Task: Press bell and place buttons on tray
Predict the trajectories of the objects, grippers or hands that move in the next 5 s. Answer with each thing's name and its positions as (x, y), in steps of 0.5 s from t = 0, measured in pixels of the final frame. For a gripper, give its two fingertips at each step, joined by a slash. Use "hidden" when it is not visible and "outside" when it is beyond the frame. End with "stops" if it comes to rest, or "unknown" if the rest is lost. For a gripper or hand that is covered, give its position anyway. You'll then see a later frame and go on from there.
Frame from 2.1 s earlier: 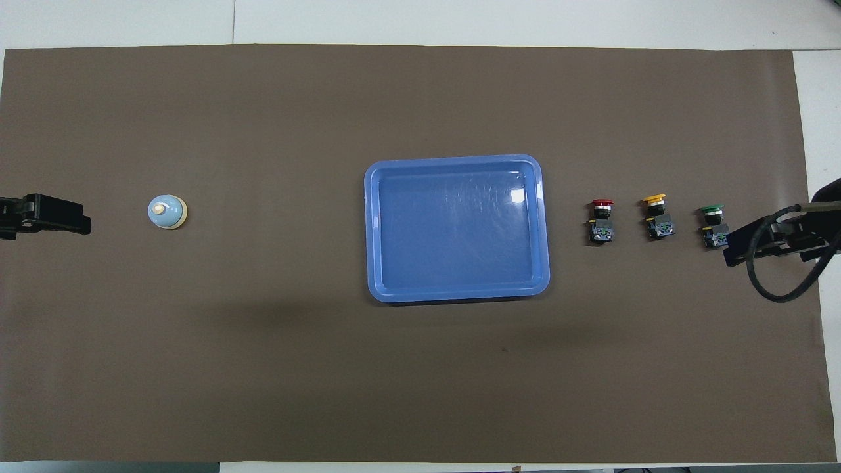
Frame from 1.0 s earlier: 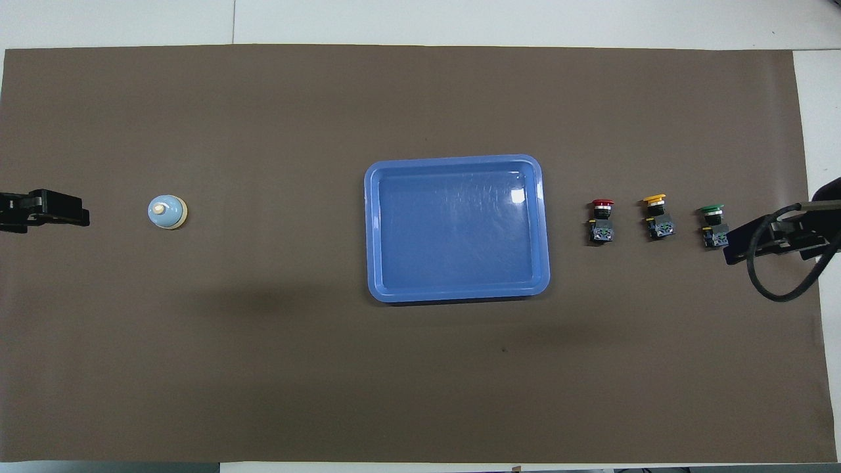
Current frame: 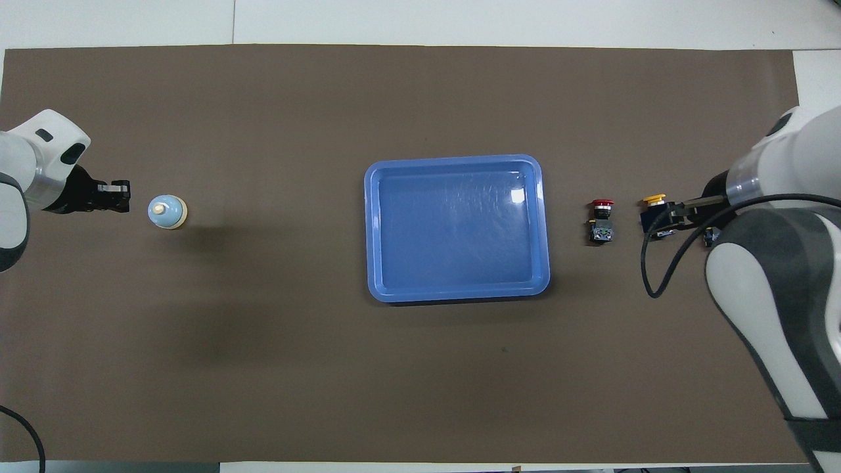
red push button: (601, 221) (601, 221) (601, 221) (600, 221) (551, 204) (520, 212) stops
yellow push button: (658, 217) hidden hidden hidden hidden hidden hidden hidden hidden (651, 214) (615, 204)
robot's left gripper: (118, 203)/(117, 203) (124, 198)/(124, 198) (137, 195)/(136, 195) (146, 195)/(146, 195) (143, 192)/(143, 192) (115, 171)/(114, 172) (79, 182)/(59, 186) (71, 214)/outside (62, 244)/outside (72, 225)/outside (73, 227)/outside
robot's right gripper: (704, 217)/(645, 225) (638, 214)/(592, 218) (618, 224)/(589, 226) (607, 224)/(587, 226) (563, 209)/(542, 211) (526, 220)/(506, 221) (556, 209)/(510, 213) (643, 196)/(598, 204) (687, 214)/(643, 226) (666, 221)/(640, 231) (607, 206)/(586, 213)

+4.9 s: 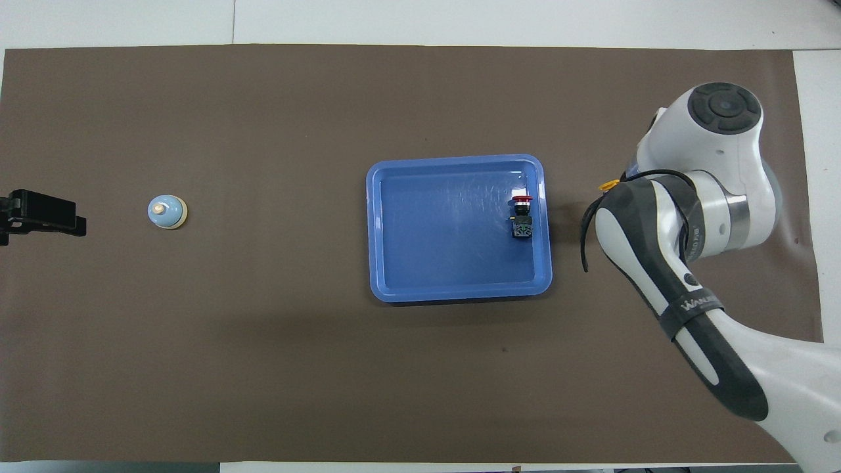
yellow push button: (615, 204) hidden hidden (464, 218) (464, 218) (464, 218) (464, 218) (464, 218) (464, 218) hidden hidden
green push button: hidden (715, 226) (715, 226) (715, 226) (715, 226) (715, 226) (715, 226) (714, 225) (593, 203) hidden hidden
robot's left gripper: (73, 226)/outside (73, 231)/outside (73, 236)/outside (69, 237)/outside (64, 237)/outside (38, 245)/outside stops
robot's right gripper: (626, 207)/(606, 215) (496, 224)/(475, 227) (476, 224)/(454, 225) (553, 195)/(504, 197) (721, 198)/(674, 210) (748, 211)/(703, 227) (734, 221)/(696, 235) (726, 227)/(707, 234) (618, 203)/(598, 208) (435, 235)/(414, 236) (423, 233)/(398, 234)

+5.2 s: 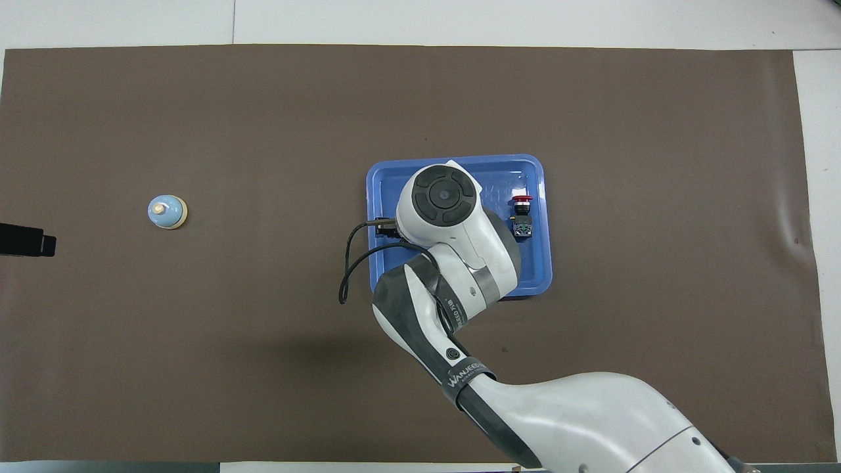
robot's left gripper: (39, 245)/outside (38, 244)/outside (52, 241)/(35, 241) (106, 215)/(105, 215) (137, 199)/(136, 199) (141, 196)/(141, 196) (151, 203)/(150, 203) (146, 202)/(145, 202) (78, 198)/(77, 198) (37, 220)/outside (44, 219)/outside
robot's right gripper: (434, 230)/(393, 231) (620, 229)/(555, 234) (691, 255)/(626, 258) (716, 247)/(650, 252) (728, 245)/(662, 248) (736, 244)/(668, 247) (797, 242)/(725, 240) stops

